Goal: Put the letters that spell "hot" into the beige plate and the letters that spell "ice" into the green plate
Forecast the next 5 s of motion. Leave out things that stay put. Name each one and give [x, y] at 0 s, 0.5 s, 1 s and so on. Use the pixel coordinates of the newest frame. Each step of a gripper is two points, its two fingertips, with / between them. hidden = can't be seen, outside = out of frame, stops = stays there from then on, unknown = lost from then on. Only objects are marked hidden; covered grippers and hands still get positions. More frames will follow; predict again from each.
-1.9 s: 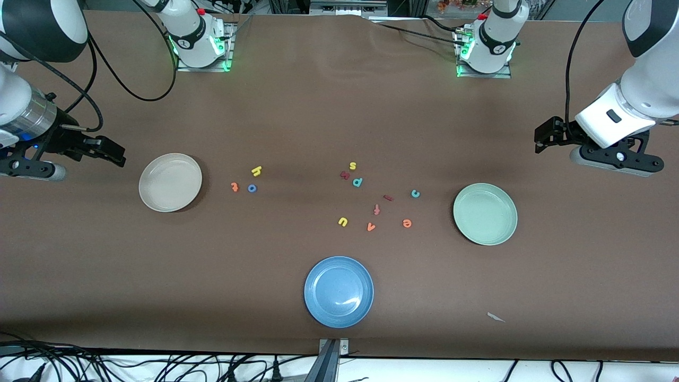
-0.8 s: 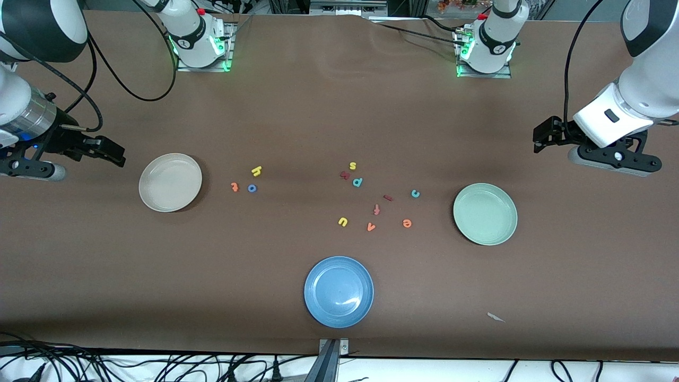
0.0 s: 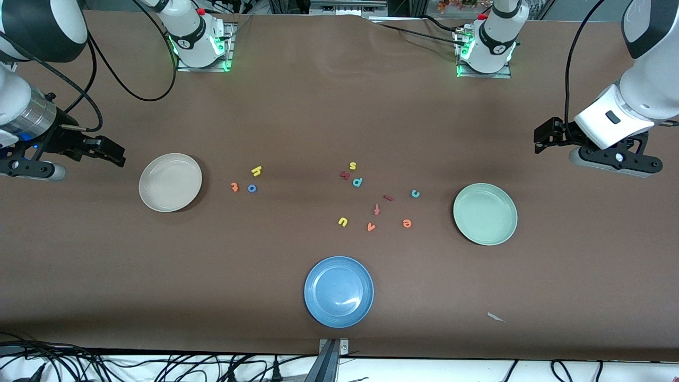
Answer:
robot's left gripper: [538, 149]/[579, 157] [526, 153]/[566, 162] [522, 155]/[562, 164] [499, 155]/[536, 166] [447, 179]/[479, 194] [411, 200]/[437, 216] [404, 209]/[424, 229] [402, 214]/[414, 230] [406, 222]/[412, 229] [434, 210]/[440, 217] [468, 208]/[473, 215]
robot's right gripper: [83, 158]/[122, 163] [84, 158]/[123, 163] [87, 157]/[126, 162] [87, 157]/[126, 161] [87, 157]/[126, 161] [103, 154]/[143, 157] [164, 167]/[199, 171] [197, 187]/[228, 188] [209, 194]/[237, 188] [215, 191]/[240, 184] [223, 190]/[244, 185]

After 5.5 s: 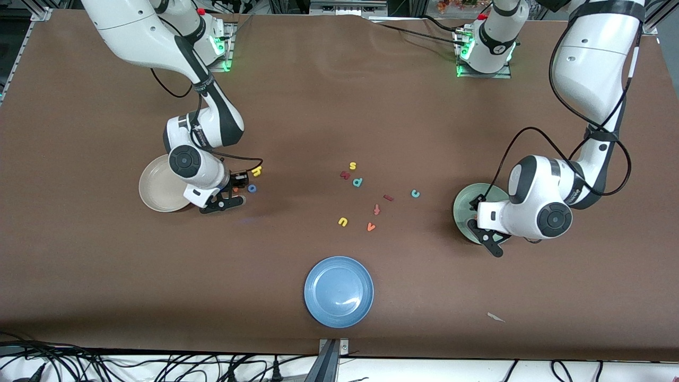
robot's left gripper: [473, 208]/[486, 222] [436, 189]/[456, 210] [412, 179]/[433, 196] [410, 183]/[430, 197] [407, 184]/[422, 195] [412, 190]/[419, 194] [427, 191]/[434, 195] [470, 200]/[477, 205] [466, 196]/[477, 202] [446, 187]/[470, 203] [401, 174]/[424, 192]
robot's right gripper: [227, 189]/[243, 185] [231, 188]/[236, 187] [229, 190]/[234, 189] [175, 188]/[181, 188] [153, 185]/[158, 184] [153, 186]/[162, 185] [147, 185]/[175, 184] [185, 185]/[213, 188] [224, 191]/[251, 195] [238, 191]/[263, 193] [244, 192]/[261, 192]

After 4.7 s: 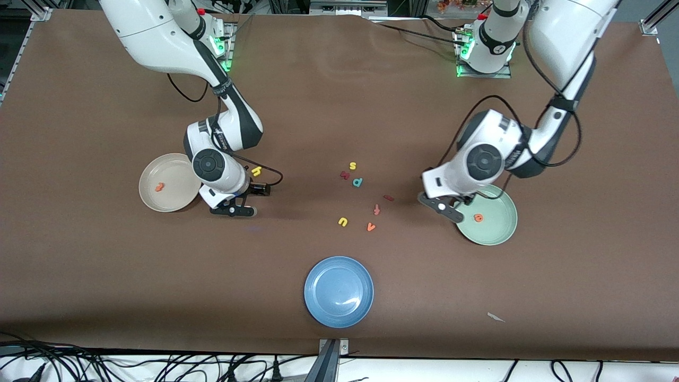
robot's left gripper: [429, 182]/[454, 197] [392, 176]/[413, 195] [391, 180]/[404, 203] [386, 182]/[391, 208] [390, 188]/[390, 207] [389, 197]/[390, 202] [402, 201]/[402, 204] [448, 205]/[449, 208] [491, 207]/[492, 210] [492, 203]/[496, 214] [497, 184]/[515, 210]
robot's right gripper: [240, 191]/[263, 192] [246, 192]/[260, 192] [250, 192]/[258, 192] [246, 192]/[254, 192] [200, 186]/[208, 187] [171, 180]/[179, 181] [169, 182]/[179, 182] [163, 183]/[188, 185] [205, 173]/[232, 179] [228, 165]/[252, 178] [239, 163]/[258, 181]

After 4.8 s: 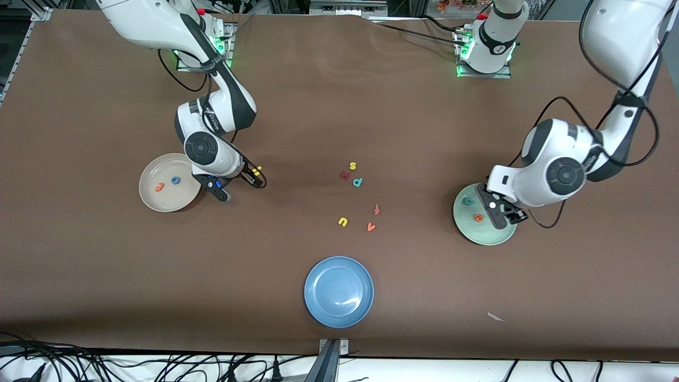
yellow letter h: [256, 171] [256, 171] [256, 171] [256, 171] [256, 171] [256, 171] hidden hidden hidden hidden [187, 176]
robot's left gripper: [490, 189]/[503, 213] [510, 171]/[536, 196] [512, 142]/[551, 158] [558, 140]/[601, 146] [550, 140]/[593, 145] [558, 142]/[602, 145] [561, 139]/[603, 142] stops
robot's right gripper: [237, 163]/[256, 180] [243, 163]/[260, 181] [245, 163]/[260, 180] [246, 163]/[260, 180] [249, 163]/[262, 179] [252, 166]/[262, 178] [254, 169]/[259, 174] [248, 170]/[253, 175] [192, 175]/[199, 178] [177, 172]/[185, 174] [158, 179]/[185, 186]

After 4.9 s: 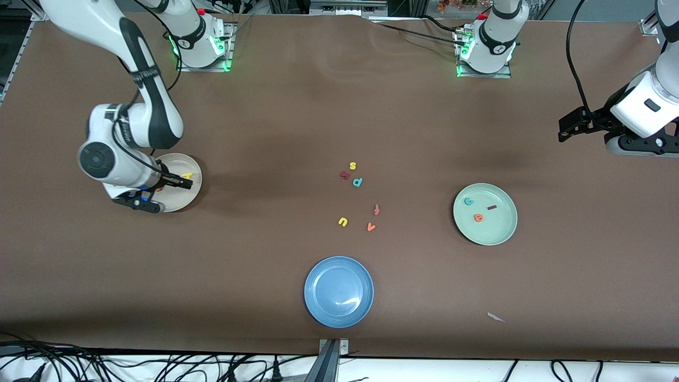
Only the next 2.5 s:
robot's right gripper: [164, 177]/[187, 183] [106, 168]/[140, 173] [64, 156]/[104, 159] [55, 155]/[97, 159] [66, 166]/[106, 169] [78, 170]/[116, 172]

